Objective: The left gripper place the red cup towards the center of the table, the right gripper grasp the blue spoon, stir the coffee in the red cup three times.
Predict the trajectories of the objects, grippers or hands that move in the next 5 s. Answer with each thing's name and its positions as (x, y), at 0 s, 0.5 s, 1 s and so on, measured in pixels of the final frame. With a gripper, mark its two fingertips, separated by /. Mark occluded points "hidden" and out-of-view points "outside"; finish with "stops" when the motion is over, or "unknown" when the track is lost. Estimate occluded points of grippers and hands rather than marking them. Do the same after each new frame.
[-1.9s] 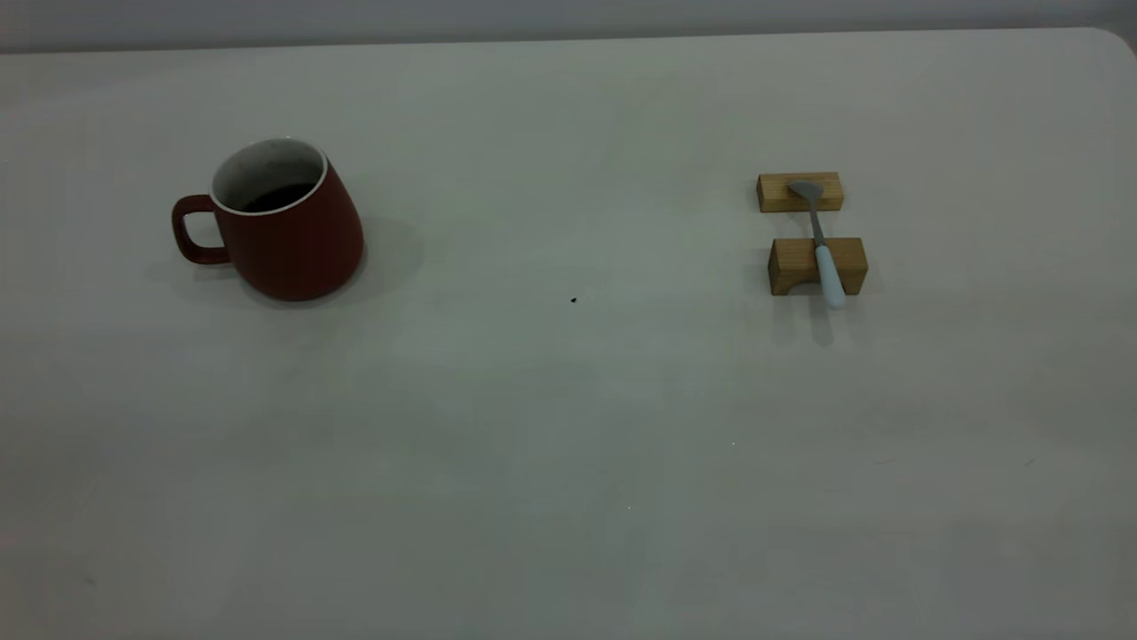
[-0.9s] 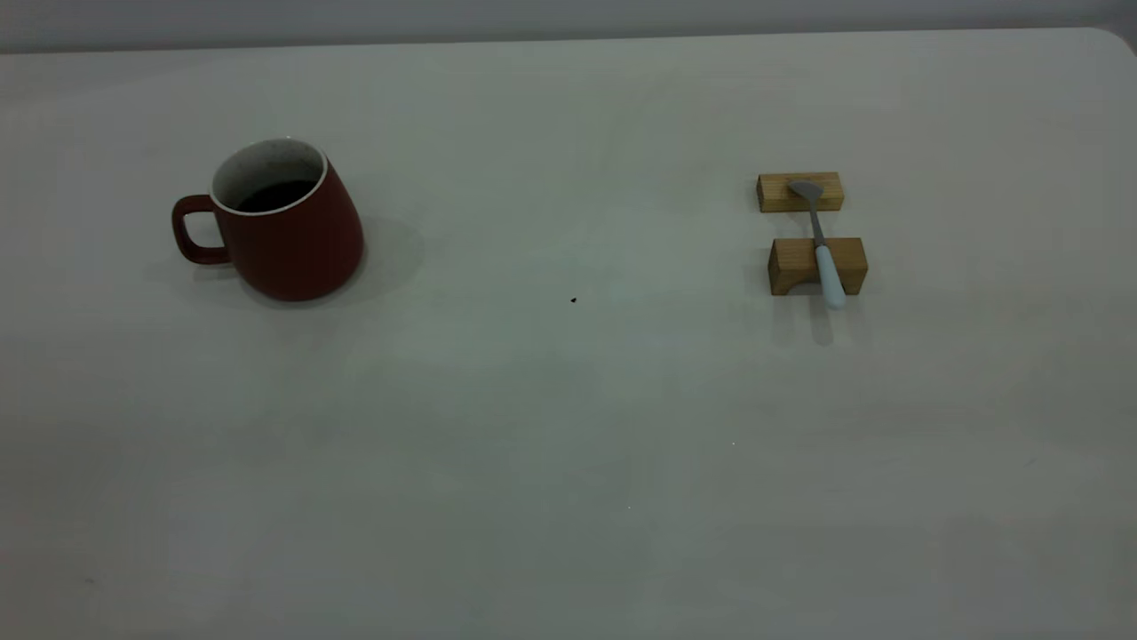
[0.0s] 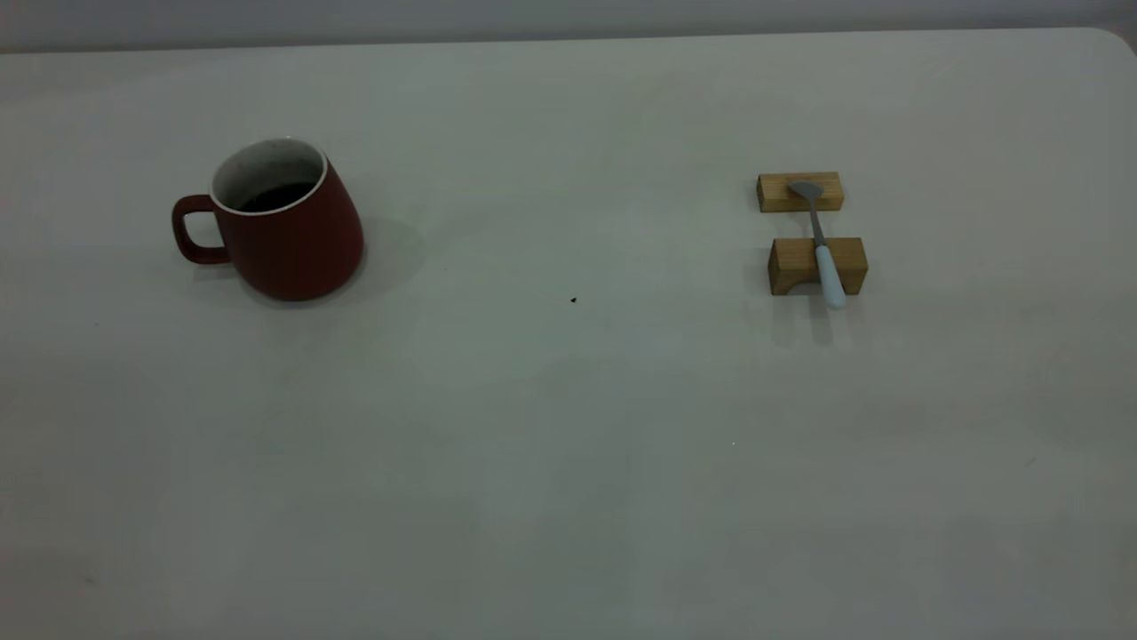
red cup: (277, 220) (277, 220) (277, 220) (277, 220) (277, 220) (296, 219) (393, 214) (475, 210) (512, 208) stops
robot's left gripper: outside outside outside outside/(46, 117) (143, 151)/(146, 190) (212, 196)/(207, 238) (315, 204)/(303, 251) (448, 192)/(443, 244) (450, 122)/(449, 174) outside outside

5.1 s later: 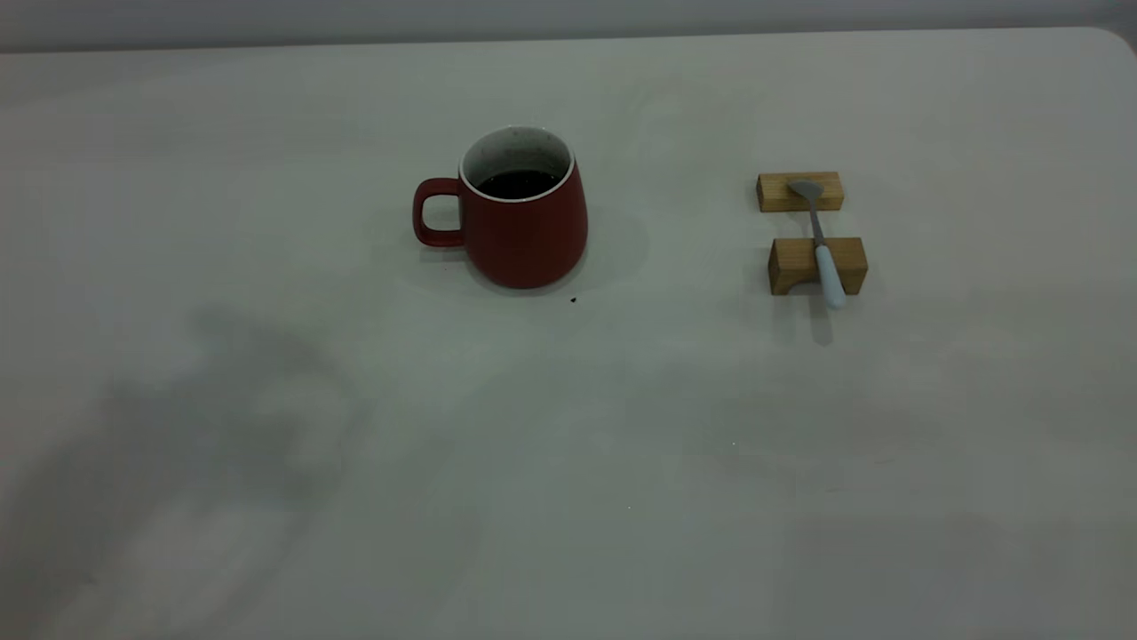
blue-handled spoon: (819, 245) (819, 245) (819, 245) (819, 245) (819, 245) (819, 245) (819, 245) (819, 245) (820, 246) (799, 200) (750, 101)
robot's right gripper: outside outside outside outside outside outside (835, 198)/(913, 208) (804, 255)/(880, 253) (800, 308)/(871, 305) (842, 308)/(857, 306) (707, 156)/(724, 165)

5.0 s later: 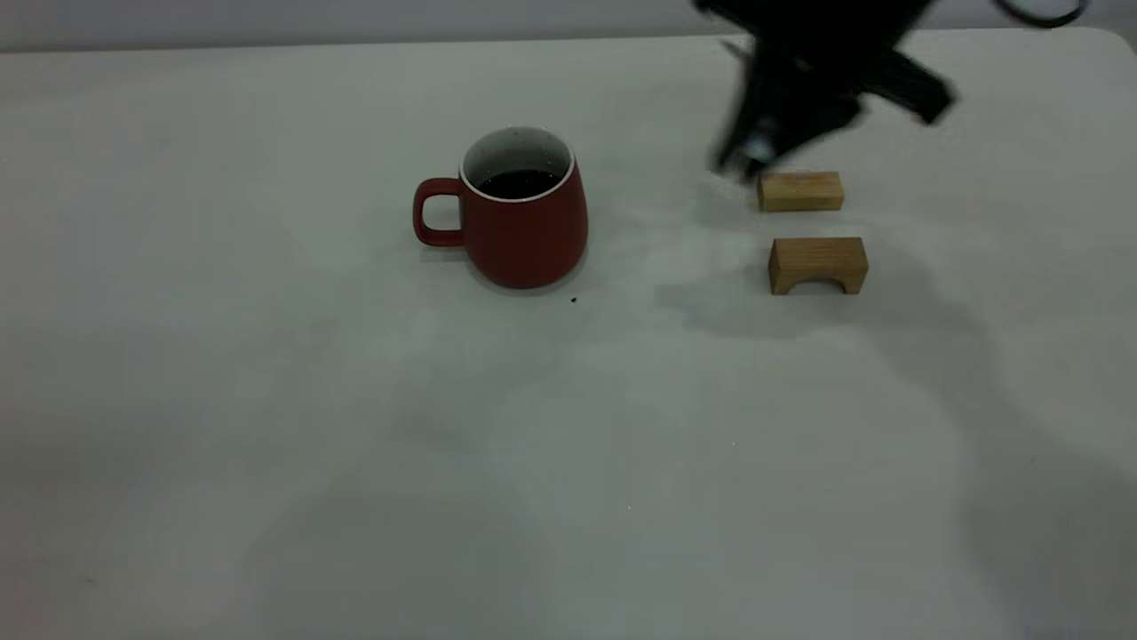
blue-handled spoon: (750, 101) hidden hidden (476, 71) (503, 129) (519, 143) (536, 123) (513, 116) (491, 108) (539, 113) (503, 130)
robot's right gripper: (734, 169)/(750, 176) outside/(492, 18) outside outside (476, 86)/(472, 97) (434, 52)/(431, 63) (464, 68)/(461, 79) (492, 28)/(488, 39) (413, 45)/(410, 56) (496, 64)/(492, 75) (455, 72)/(453, 85)

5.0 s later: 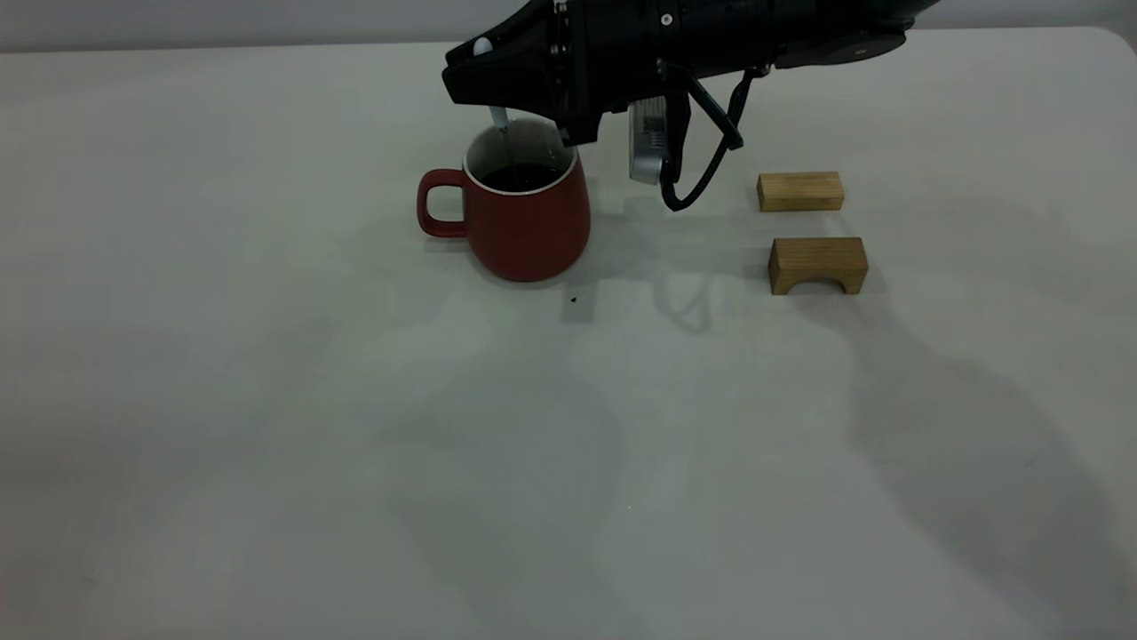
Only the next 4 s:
blue-handled spoon: (503, 130) (522, 182) (526, 195) stops
robot's right gripper: (455, 72)/(453, 85) (483, 89)/(520, 146) (542, 27)/(574, 47) outside outside outside outside outside outside

